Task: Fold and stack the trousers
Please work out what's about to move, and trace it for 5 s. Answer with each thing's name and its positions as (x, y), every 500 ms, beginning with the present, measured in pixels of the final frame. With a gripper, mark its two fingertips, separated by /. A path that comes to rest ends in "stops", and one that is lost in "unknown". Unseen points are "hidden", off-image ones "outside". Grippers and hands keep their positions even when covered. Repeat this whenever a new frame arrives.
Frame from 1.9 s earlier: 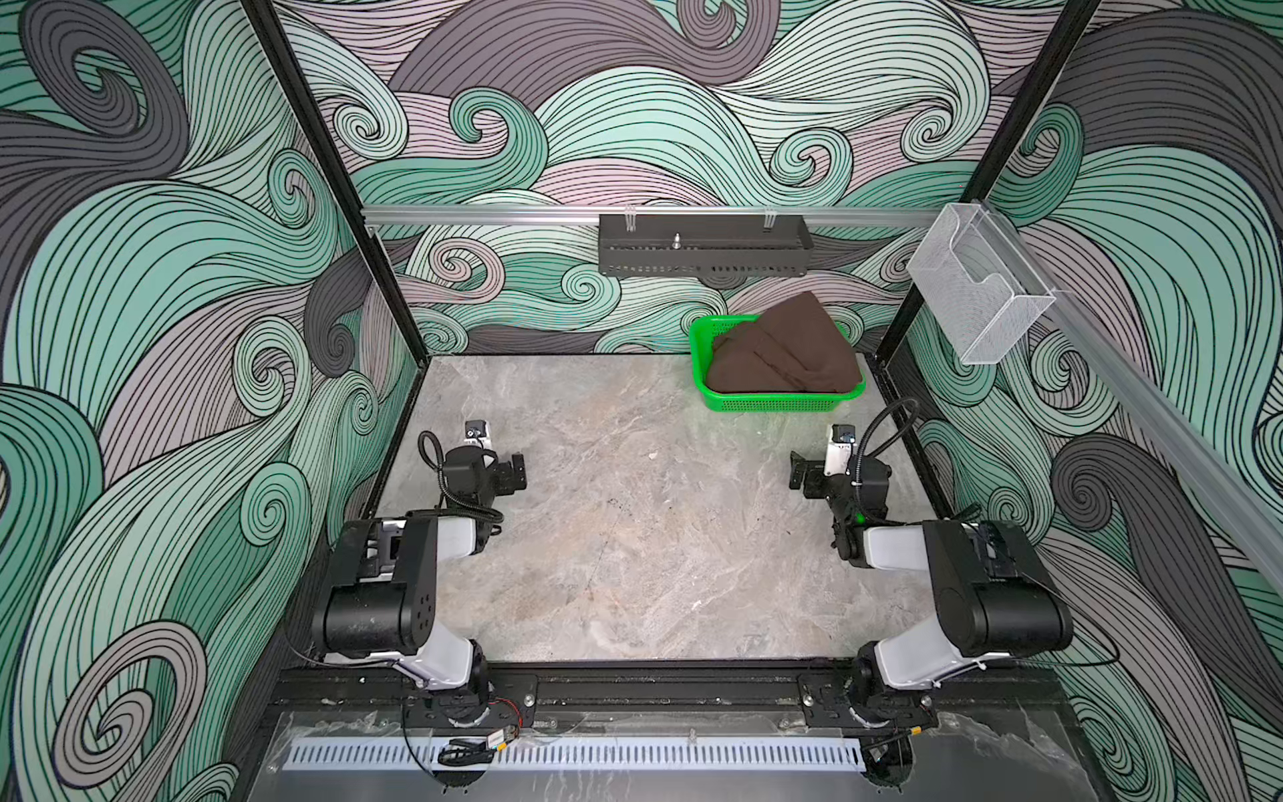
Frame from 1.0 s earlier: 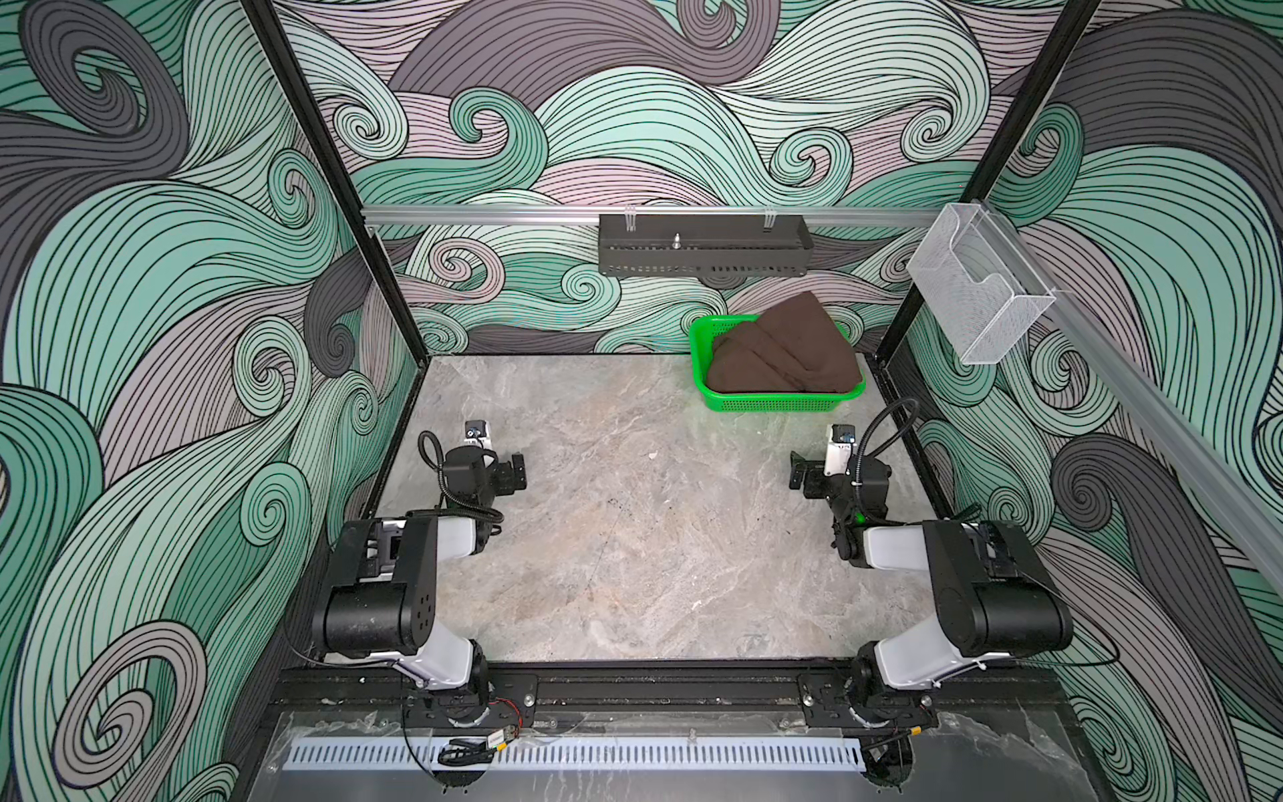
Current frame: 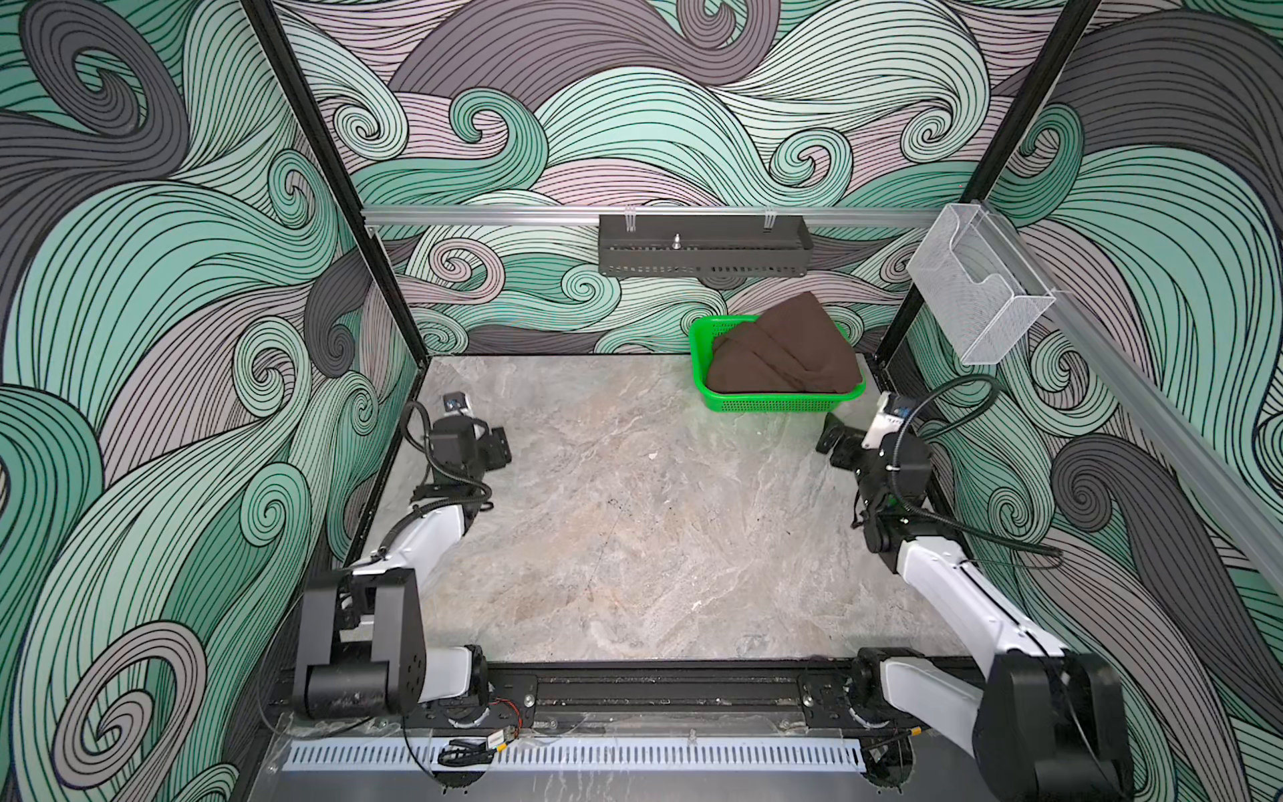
brown trousers: (782, 353) (782, 353) (782, 353) (782, 353) (779, 348) (844, 353) (823, 330) (805, 290) (776, 407) (736, 545) (739, 543)
left gripper: (509, 459)/(503, 431) (523, 453)/(514, 426) (537, 447)/(525, 420) (553, 443)/(539, 418) (556, 437)/(539, 416) (542, 430)/(526, 410) (534, 428)/(519, 410) (537, 426)/(523, 411) (561, 435)/(547, 423) (573, 470)/(559, 453) (629, 552)/(626, 532)
right gripper: (818, 449)/(828, 417) (821, 418)/(823, 389) (824, 386)/(819, 360) (819, 371)/(811, 350) (818, 338)/(816, 322) (890, 245)/(897, 230) (879, 190)/(888, 175) (878, 129)/(888, 115) (854, 220)/(861, 205) (816, 445)/(820, 427) (824, 463)/(832, 436)

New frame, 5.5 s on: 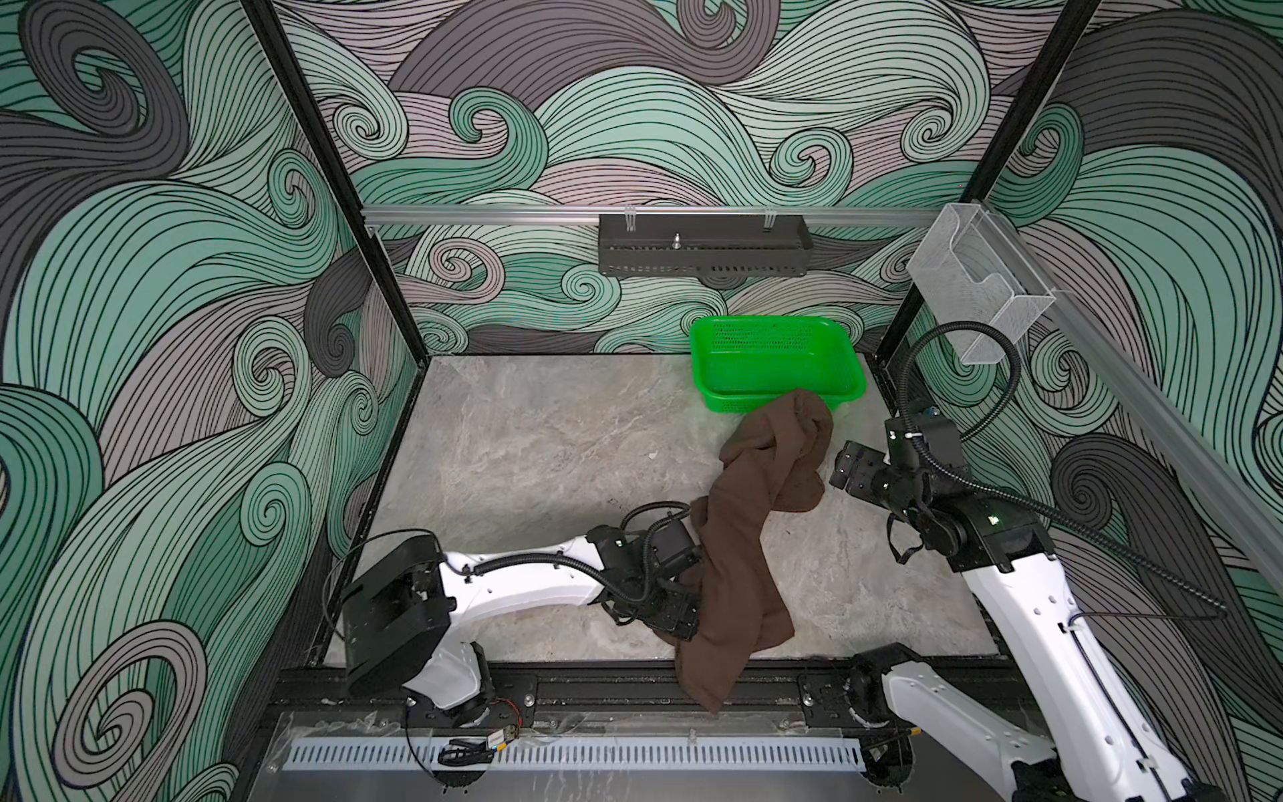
brown trousers: (742, 541) (725, 527) (708, 513) (666, 501) (644, 493) (638, 497) (639, 501) (648, 413) (659, 488) (660, 535) (660, 535)
left gripper: (686, 634)/(694, 612) (628, 580)/(636, 561) (571, 527)/(579, 511) (471, 463)/(477, 445) (425, 415)/(427, 399) (405, 417)/(407, 403) (407, 411)/(409, 397) (399, 331)/(397, 317) (426, 422)/(422, 407) (451, 465)/(429, 435) (459, 465)/(439, 437)
right gripper: (832, 481)/(844, 445) (828, 482)/(841, 448) (824, 483)/(838, 451) (808, 499)/(818, 467) (818, 495)/(824, 465) (804, 475)/(798, 451) (804, 439)/(800, 425) (882, 363)/(882, 349) (872, 453)/(870, 438) (880, 507)/(859, 471) (858, 488)/(832, 452)

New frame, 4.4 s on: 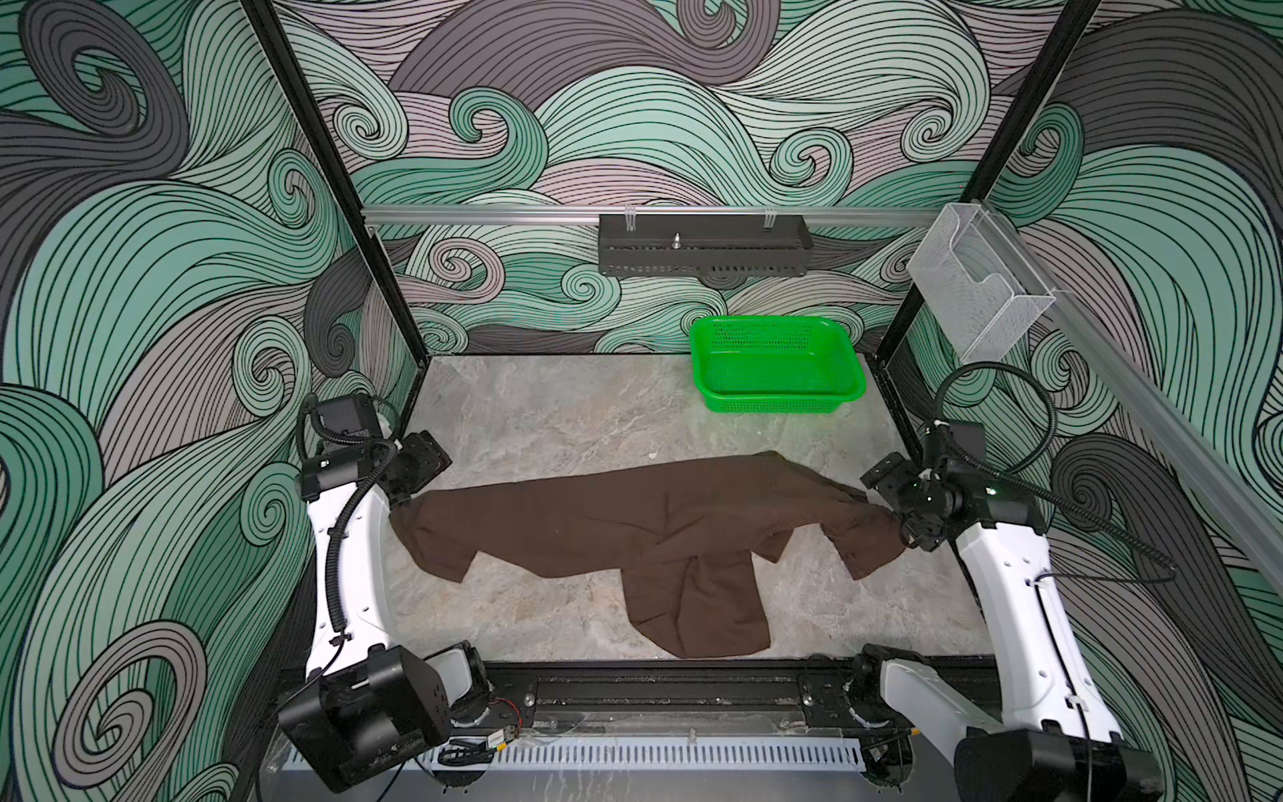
brown trousers: (660, 535) (660, 535) (660, 535) (660, 535) (660, 533) (666, 525) (670, 523) (670, 525) (670, 525) (675, 521) (681, 514)
left gripper: (449, 465)/(427, 435) (457, 465)/(437, 436) (469, 477)/(449, 451) (463, 500)/(457, 472) (455, 496)/(455, 467) (452, 478)/(450, 449) (455, 489)/(455, 462) (459, 507)/(462, 480) (460, 510)/(466, 485) (448, 450)/(455, 429) (443, 414)/(451, 393)
right gripper: (884, 511)/(864, 475) (862, 492)/(838, 456) (848, 483)/(818, 447) (827, 492)/(804, 466) (815, 481)/(801, 463) (823, 449)/(816, 436) (836, 461)/(827, 443) (844, 484)/(830, 463) (846, 485)/(833, 468) (848, 451)/(841, 438) (854, 406)/(850, 394)

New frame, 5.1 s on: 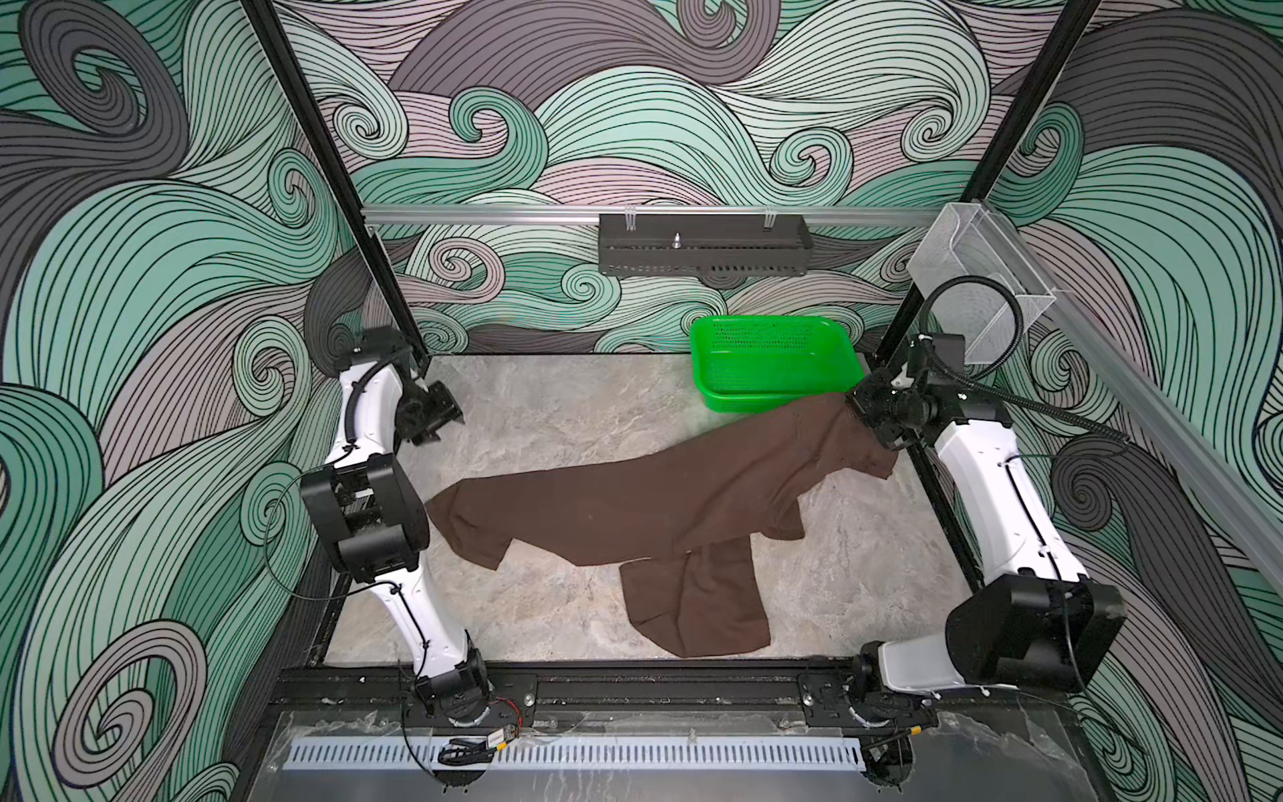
left gripper: (447, 431)/(457, 409) (459, 486)/(472, 464) (479, 496)/(490, 480) (486, 462)/(496, 446) (474, 453)/(481, 437) (458, 453)/(461, 437) (451, 462)/(455, 445) (452, 477)/(459, 457) (453, 491)/(463, 470) (450, 502)/(465, 475) (439, 531)/(470, 490)
right gripper: (856, 405)/(852, 393) (869, 430)/(865, 418) (895, 451)/(890, 436) (897, 454)/(891, 436) (887, 464)/(881, 448) (875, 478)/(870, 465) (875, 488)/(870, 473) (884, 496)/(878, 477) (893, 504)/(885, 480) (892, 504)/(885, 481) (919, 492)/(908, 452)

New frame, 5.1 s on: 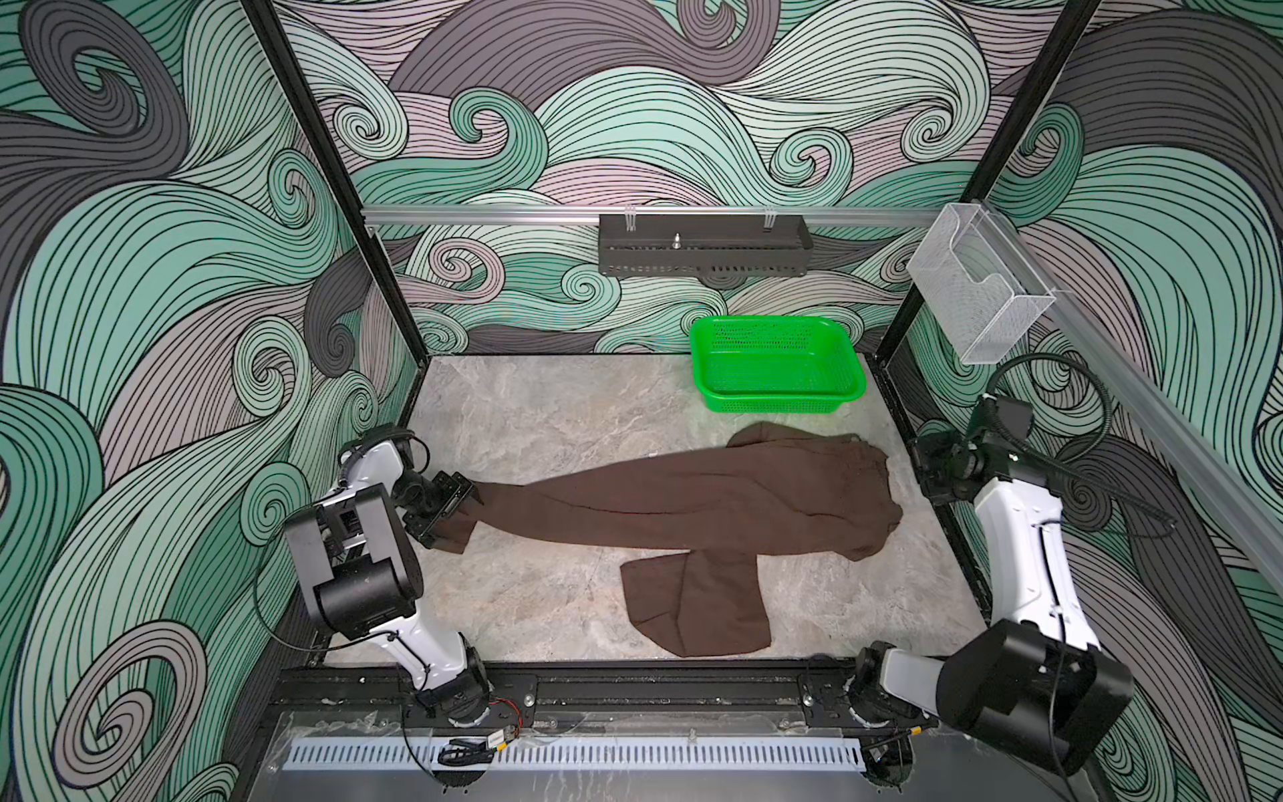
brown trousers: (704, 519) (704, 519) (684, 515) (665, 511) (658, 509) stops
left gripper: (437, 537)/(471, 493) (445, 525)/(461, 499) (426, 492)/(438, 471) (407, 458)/(414, 442) (399, 445)/(405, 431) stops
right gripper: (926, 489)/(914, 445) (902, 507)/(892, 463) (875, 508)/(859, 466) (847, 509)/(825, 470) (836, 477)/(814, 441) (823, 476)/(805, 445) (817, 473)/(803, 447) (829, 450)/(817, 424) (837, 475)/(818, 444) (834, 510)/(813, 476) (824, 512)/(811, 486)

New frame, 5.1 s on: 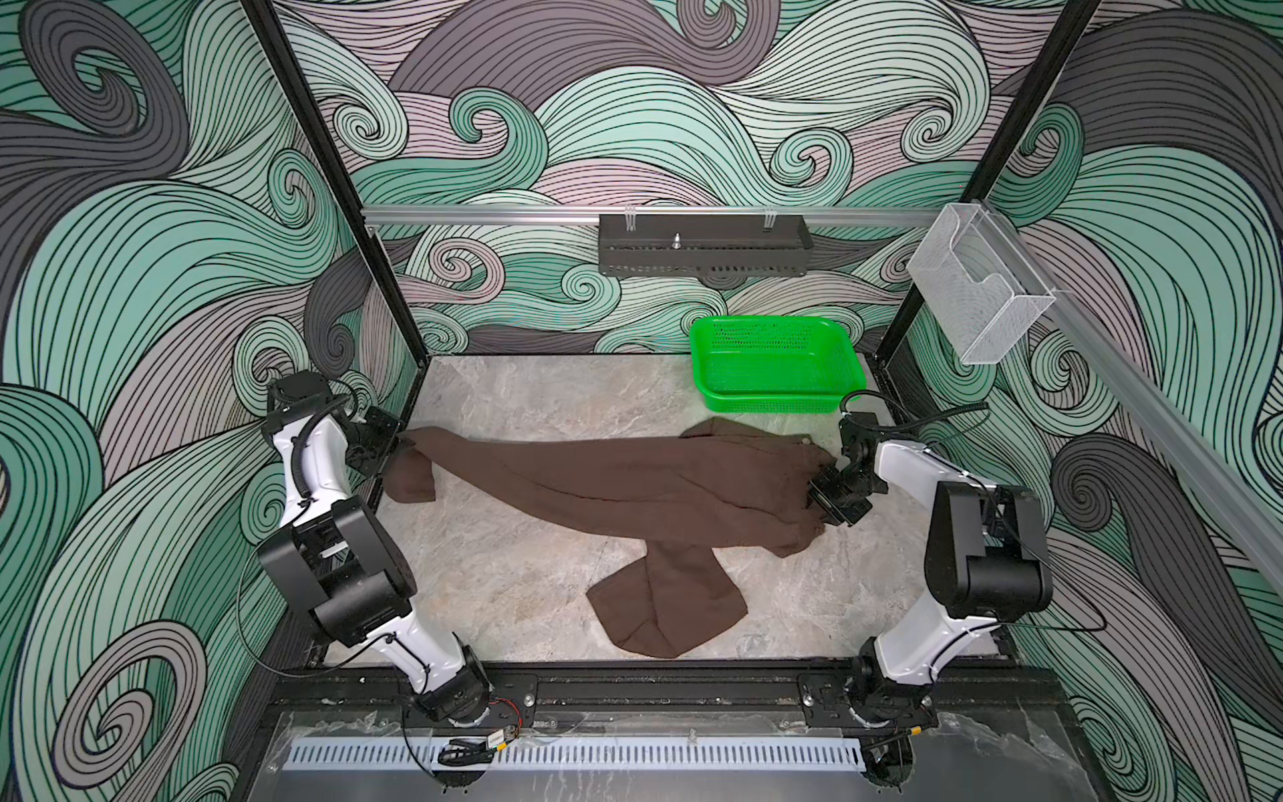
brown trousers: (649, 507) (649, 503) (654, 509) (655, 511) (650, 505) (666, 424) (666, 428) (674, 509) (703, 541) (733, 566) (736, 567)
left gripper: (395, 439)/(401, 427) (395, 439)/(401, 427) (395, 439)/(401, 427) (395, 439)/(401, 427) (390, 436)/(398, 424) (356, 350)/(360, 336) (372, 360)/(376, 347) (392, 461)/(396, 449) (393, 527)/(400, 503) (413, 536)/(434, 487) (477, 493)/(503, 455)
right gripper: (822, 511)/(810, 487) (832, 477)/(824, 461) (835, 500)/(825, 480) (836, 509)/(826, 483) (843, 466)/(834, 450) (874, 308)/(870, 294) (923, 335)/(921, 321) (941, 478)/(940, 463) (948, 543)/(946, 520) (913, 544)/(899, 501) (832, 497)/(806, 459)

